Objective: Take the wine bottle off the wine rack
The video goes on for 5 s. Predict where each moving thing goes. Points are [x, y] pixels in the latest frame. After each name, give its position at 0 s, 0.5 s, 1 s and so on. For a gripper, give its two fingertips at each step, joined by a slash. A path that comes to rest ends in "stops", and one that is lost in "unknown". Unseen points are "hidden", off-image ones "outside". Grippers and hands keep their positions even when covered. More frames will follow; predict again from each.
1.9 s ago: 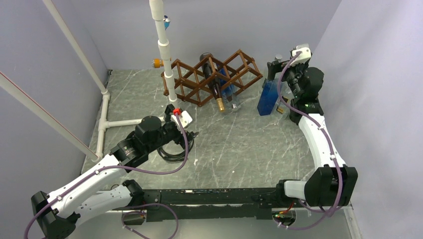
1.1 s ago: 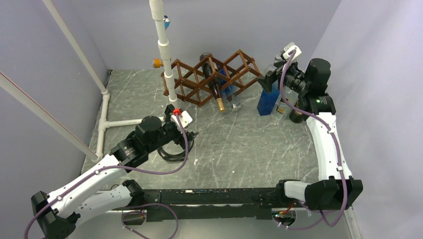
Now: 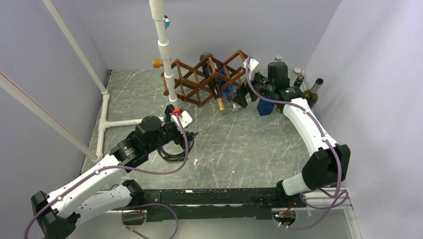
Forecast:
robot's right gripper: [232, 99]/[244, 86] [233, 100]/[245, 88] [229, 102]/[242, 91] [228, 99]/[244, 93] [225, 96]/[242, 94] [225, 96]/[241, 94] [222, 95]/[238, 93] stops

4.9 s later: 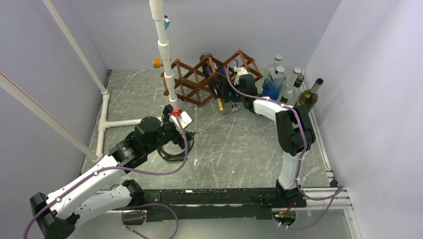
blue square glass bottle: [227, 86] [227, 88] [229, 93] stops
robot's right gripper: [223, 96]/[237, 94] [225, 99]/[238, 97] [228, 106]/[240, 104] [228, 109]/[243, 107] [227, 109]/[242, 106] [226, 110]/[241, 107] [224, 109]/[239, 108] stops

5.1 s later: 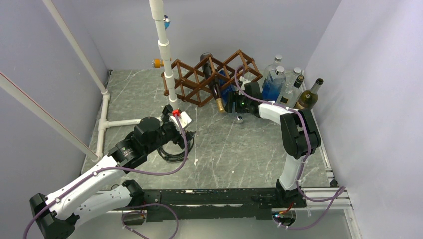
blue square glass bottle: [230, 94] [230, 94] [231, 94] [231, 94] [231, 94] [231, 94] [231, 94] [234, 98] [236, 100] [238, 102] [239, 107]
robot's right gripper: [225, 109]/[238, 109] [226, 110]/[238, 109] [226, 111]/[239, 108] [227, 111]/[240, 108] [227, 111]/[240, 108] [227, 112]/[239, 109] [227, 112]/[239, 109] [231, 113]/[243, 109] [234, 113]/[246, 108] [238, 116]/[249, 110] [241, 119]/[252, 113]

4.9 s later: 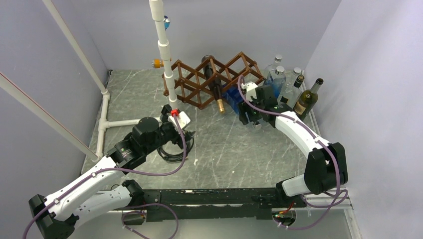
blue square glass bottle: [239, 106] [240, 111] [240, 116] [242, 120] [245, 124] [243, 131] [240, 140] [237, 140] [235, 141] [233, 141] [231, 144]
robot's left gripper: [181, 114]/[195, 131] [181, 114]/[195, 131] [181, 114]/[194, 131] [180, 113]/[194, 131] [191, 119]/[201, 140] [209, 138]/[212, 161] [229, 138]/[232, 157] [233, 133]/[239, 150] [233, 131]/[237, 143] [231, 134]/[234, 146] [227, 137]/[231, 150]
robot's right gripper: [240, 119]/[252, 113] [241, 125]/[252, 122] [242, 130]/[252, 129] [245, 131]/[255, 131] [249, 134]/[259, 131] [254, 142]/[262, 135] [251, 149]/[257, 141] [248, 149]/[254, 142] [246, 148]/[252, 140] [244, 149]/[250, 143] [239, 145]/[245, 137]

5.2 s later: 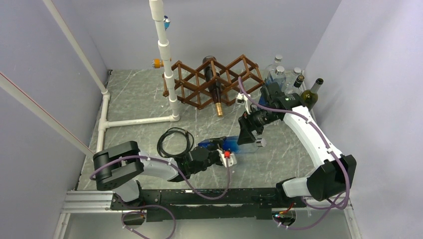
blue square glass bottle: [230, 145] [227, 144] [220, 142] [217, 143] [217, 145] [218, 145] [218, 146] [220, 147] [240, 140] [254, 131] [265, 123]
robot's left gripper: [226, 138]/[231, 150] [220, 139]/[226, 151] [213, 139]/[221, 151] [211, 141]/[219, 153] [213, 143]/[220, 155] [214, 144]/[221, 156] [215, 145]/[222, 157] [216, 137]/[227, 155] [211, 135]/[223, 153] [205, 137]/[217, 154] [203, 137]/[216, 153]
robot's right gripper: [238, 143]/[243, 133] [234, 127]/[236, 112] [239, 135]/[234, 110] [238, 139]/[234, 116] [233, 144]/[226, 122] [229, 150]/[221, 130] [225, 147]/[219, 133] [228, 145]/[223, 131] [242, 132]/[241, 119] [254, 119]/[258, 107] [269, 103]/[279, 96]

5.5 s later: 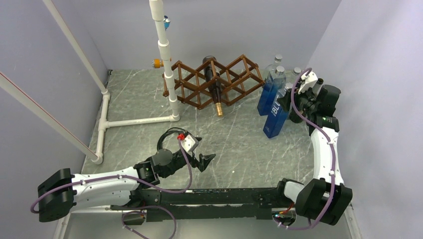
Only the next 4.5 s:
robot's left gripper: [202, 139]/[215, 154] [202, 139]/[215, 154] [203, 140]/[216, 155] [204, 139]/[217, 154] [205, 136]/[218, 148] [202, 137]/[217, 148] [193, 135]/[209, 145] [186, 136]/[202, 144] [182, 136]/[199, 143] [181, 136]/[198, 143]
robot's right gripper: [279, 98]/[290, 94] [283, 95]/[295, 92] [280, 95]/[296, 89] [281, 89]/[300, 80] [278, 88]/[296, 74] [246, 108]/[256, 90] [231, 114]/[241, 99] [224, 104]/[238, 95] [219, 99]/[235, 95] [211, 102]/[225, 100]

